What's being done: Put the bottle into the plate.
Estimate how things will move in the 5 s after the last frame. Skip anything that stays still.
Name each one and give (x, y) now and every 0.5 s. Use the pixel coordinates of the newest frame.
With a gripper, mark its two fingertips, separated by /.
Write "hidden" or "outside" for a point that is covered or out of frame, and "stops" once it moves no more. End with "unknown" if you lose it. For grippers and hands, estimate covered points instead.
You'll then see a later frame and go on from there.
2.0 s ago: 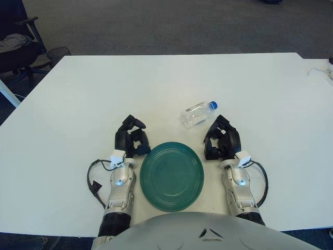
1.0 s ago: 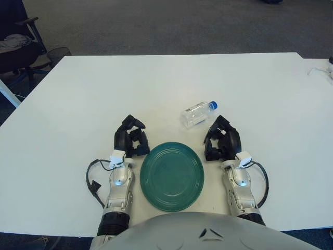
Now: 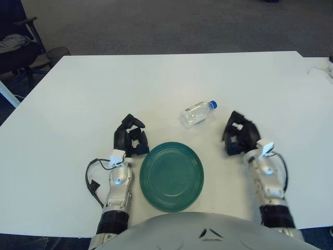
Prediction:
right gripper: (226, 133)/(222, 141) (226, 104)/(224, 109) (222, 83)/(222, 82) (207, 92)/(205, 80) (207, 103)/(197, 84) (208, 114)/(189, 88) (208, 122)/(182, 91) (206, 121)/(181, 91) (203, 120)/(180, 92) (203, 125)/(180, 98) (203, 129)/(179, 103)

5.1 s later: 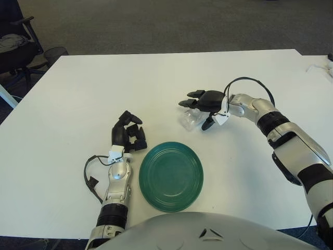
clear plastic bottle with blue cap: (197, 115) (197, 118) (193, 117) (192, 117) (193, 120) (190, 122) (186, 115) (182, 108) (179, 120) (178, 144) (176, 169)
right gripper: (203, 130)/(178, 104) (202, 134)/(176, 108) (196, 133)/(173, 108) (194, 132)/(180, 115) (195, 133)/(181, 119) (194, 132)/(180, 122) (193, 125)/(173, 115) (193, 118)/(165, 108) (190, 127)/(161, 121) (187, 147)/(160, 147) (183, 167)/(159, 173)

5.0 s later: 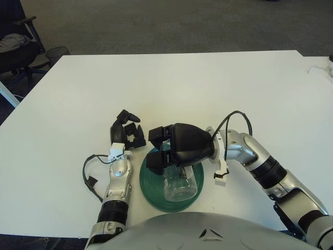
clear plastic bottle with blue cap: (176, 169) (176, 164) (175, 159) (172, 158) (167, 162) (164, 161) (168, 161) (168, 162) (167, 162) stops
left gripper: (139, 125)/(140, 121) (139, 124)/(141, 121) (139, 124)/(141, 120) (139, 124)/(141, 120) (139, 124)/(140, 121) (139, 123)/(141, 119) (139, 116)/(140, 113) (137, 115)/(138, 112) (136, 119)/(138, 115) (136, 123)/(137, 119) (135, 125)/(137, 121)
right gripper: (183, 167)/(159, 173) (184, 165)/(159, 168) (184, 163)/(159, 163) (183, 164)/(155, 160) (183, 173)/(146, 157) (184, 171)/(134, 150) (185, 169)/(134, 148) (184, 145)/(142, 107) (194, 121)/(166, 95) (207, 97)/(193, 93) (216, 93)/(208, 99)

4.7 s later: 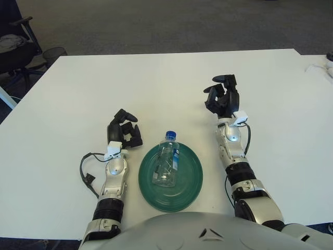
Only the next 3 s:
right gripper: (212, 87)/(203, 92) (219, 97)/(211, 104) (221, 104)/(213, 112) (218, 104)/(212, 112) (212, 107)/(208, 115) stops

